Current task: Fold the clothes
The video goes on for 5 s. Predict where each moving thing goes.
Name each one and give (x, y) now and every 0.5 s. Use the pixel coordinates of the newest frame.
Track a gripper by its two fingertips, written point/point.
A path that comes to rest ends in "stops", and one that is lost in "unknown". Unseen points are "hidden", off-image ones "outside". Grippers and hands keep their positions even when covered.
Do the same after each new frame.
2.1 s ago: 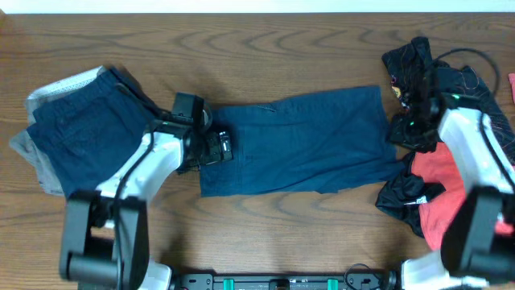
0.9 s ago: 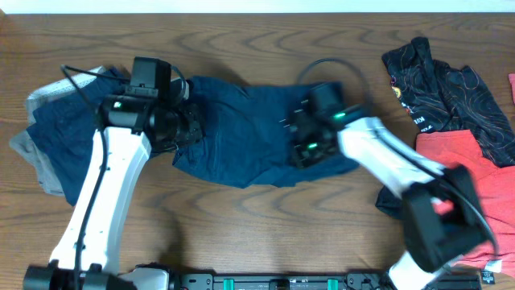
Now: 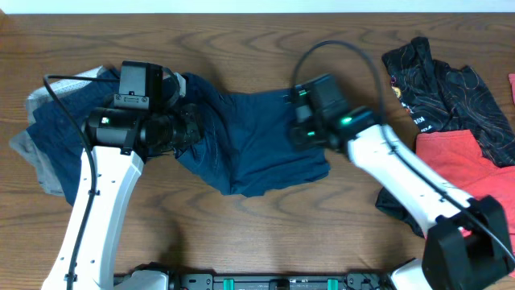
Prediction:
navy blue shorts: (251, 139) (268, 135) (280, 140) (285, 143) (288, 147) (291, 147) (291, 138) (291, 128) (285, 140) (287, 146) (291, 146)
robot's left gripper: (201, 127)/(202, 127) (227, 117)/(228, 117) (283, 121)/(284, 121) (269, 106)/(283, 104) (251, 122)/(265, 119) (249, 187)/(260, 185) (250, 147)/(277, 149) (233, 93)/(250, 93) (234, 150)/(235, 150) (234, 157)/(246, 157) (230, 139)/(263, 137)
robot's right gripper: (292, 135)/(301, 132) (315, 163)/(319, 162) (307, 177)/(314, 176) (348, 132)/(359, 133) (299, 160)/(310, 158) (316, 174)/(329, 173) (326, 140)/(345, 138) (308, 147)/(323, 145) (294, 171)/(305, 168) (306, 166)/(321, 162) (307, 165)/(323, 161)

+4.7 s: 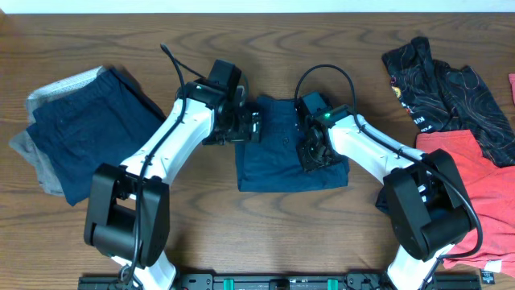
navy blue shorts: (291, 146) (291, 146) (295, 147) (157, 121) (103, 121) (94, 128) (78, 126) (64, 127) (42, 128) (46, 129) (49, 130)
folded dark navy garment: (96, 134) (96, 134) (96, 134) (96, 134) (96, 134) (96, 134) (96, 134) (85, 134) (63, 134) stops
folded grey garment: (69, 130) (69, 130) (69, 130) hidden (69, 130) (69, 130) (69, 130) (57, 131) (34, 131) stops
robot's left gripper: (225, 137)/(260, 136) (242, 140)/(272, 137) (253, 145)/(254, 145) (102, 98)/(103, 98) (53, 136)/(74, 121) (93, 118)/(132, 99) (183, 152)/(188, 151) (146, 140)/(158, 136) (132, 137)/(162, 124) (189, 179)/(224, 180) (180, 171)/(219, 174)
robot's right gripper: (307, 166)/(323, 161) (308, 165)/(323, 161) (318, 164)/(335, 160) (340, 135)/(364, 133) (341, 138)/(365, 136) (341, 137)/(365, 136) (341, 140)/(366, 139) (342, 142)/(367, 140) (337, 138)/(371, 137) (361, 141)/(400, 153) (375, 153)/(414, 165)

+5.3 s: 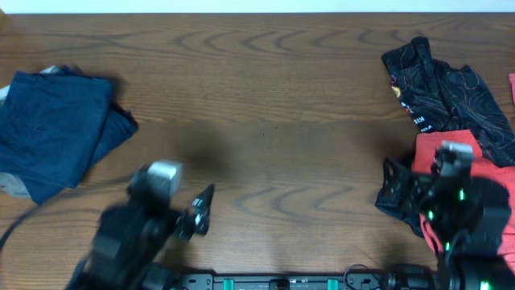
robot's left gripper: (169, 175)/(213, 188) (146, 200)/(193, 218) (151, 221)/(195, 236) (151, 221)/(195, 236) (151, 221)/(195, 236) (151, 221)/(195, 236) (151, 221)/(195, 236) (137, 193)/(180, 190) (141, 165)/(182, 164) stops
robot's right gripper: (385, 161)/(429, 166) (383, 194)/(427, 200) (385, 201)/(430, 208) (387, 164)/(439, 157) (365, 166)/(410, 157) stops

